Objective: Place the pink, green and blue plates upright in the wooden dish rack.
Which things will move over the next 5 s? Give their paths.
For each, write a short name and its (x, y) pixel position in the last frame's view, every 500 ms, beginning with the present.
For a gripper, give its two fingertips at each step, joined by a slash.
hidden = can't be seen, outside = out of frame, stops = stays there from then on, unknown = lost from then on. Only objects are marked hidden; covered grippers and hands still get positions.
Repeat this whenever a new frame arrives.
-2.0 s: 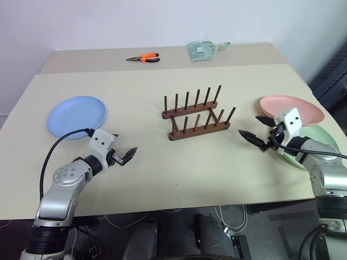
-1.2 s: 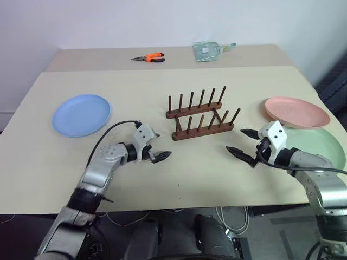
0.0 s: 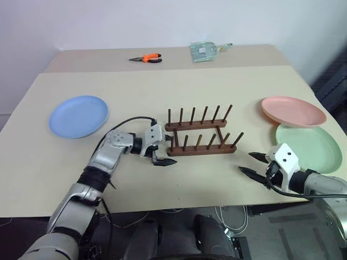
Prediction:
wooden dish rack: (202, 134) (208, 134) (202, 116) (202, 114) (200, 114) (199, 114) (202, 114) (204, 115) (205, 115) (201, 114) (198, 114)
pink plate: (294, 112) (301, 116) (294, 113) (294, 112) (292, 110) (287, 56) (249, 58) (241, 77) (238, 97) (232, 95) (229, 94)
green plate: (309, 148) (316, 153) (310, 149) (309, 148) (307, 147) (306, 145) (310, 147) (312, 149) (313, 150) (309, 145) (311, 42)
blue plate: (79, 117) (87, 114) (81, 117) (79, 118) (76, 119) (76, 119) (79, 117) (81, 116) (82, 115) (78, 119) (75, 120)
left gripper: (174, 138)/(177, 162) (176, 155)/(178, 162) (172, 136)/(177, 139) (170, 145)/(173, 152) (186, 149)/(189, 157) (183, 143)/(187, 149) (182, 142)/(186, 149) (183, 143)/(187, 150) (185, 144)/(189, 152) (191, 146)/(194, 154) (188, 147)/(191, 154)
right gripper: (248, 153)/(238, 167) (230, 153)/(227, 156) (226, 134)/(222, 137) (261, 112)/(249, 131) (279, 119)/(277, 126) (283, 83)/(279, 84) (247, 81)/(244, 82) (266, 85)/(260, 90) (309, 86)/(298, 95) (283, 145)/(278, 152) (296, 53)/(291, 54)

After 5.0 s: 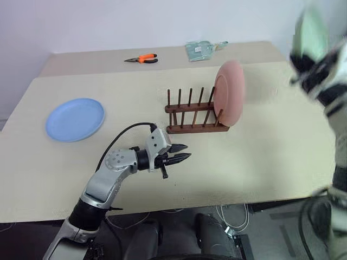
pink plate: (229, 94) (234, 96) (232, 95) (232, 95) (238, 96) (237, 96) (230, 95) (233, 95) (232, 95) (229, 95) (229, 95)
green plate: (311, 42) (226, 55) (206, 84) (205, 95) (212, 96) (210, 96) (204, 95) (206, 95) (205, 95) stops
blue plate: (75, 120) (79, 117) (76, 118) (76, 118) (81, 114) (92, 112) (156, 63) (154, 66) (156, 44) (165, 57) (170, 76)
left gripper: (188, 147)/(191, 154) (178, 141)/(182, 148) (176, 141)/(179, 147) (140, 103)/(160, 114) (64, 129)/(68, 126) (73, 127)/(75, 125) (122, 58)/(125, 62) (119, 60)/(123, 63) (94, 88)/(114, 93) (117, 113)/(136, 122) (129, 118)/(146, 130)
right gripper: (296, 53)/(291, 54) (225, 47)/(222, 48) (209, 68)/(205, 69) (228, 26)/(209, 41) (167, 76)/(153, 112) (173, 83)/(159, 115) (157, 89)/(156, 120) (155, 99)/(157, 104) (154, 57)/(150, 60) (167, 44)/(159, 51) (184, 37)/(168, 53)

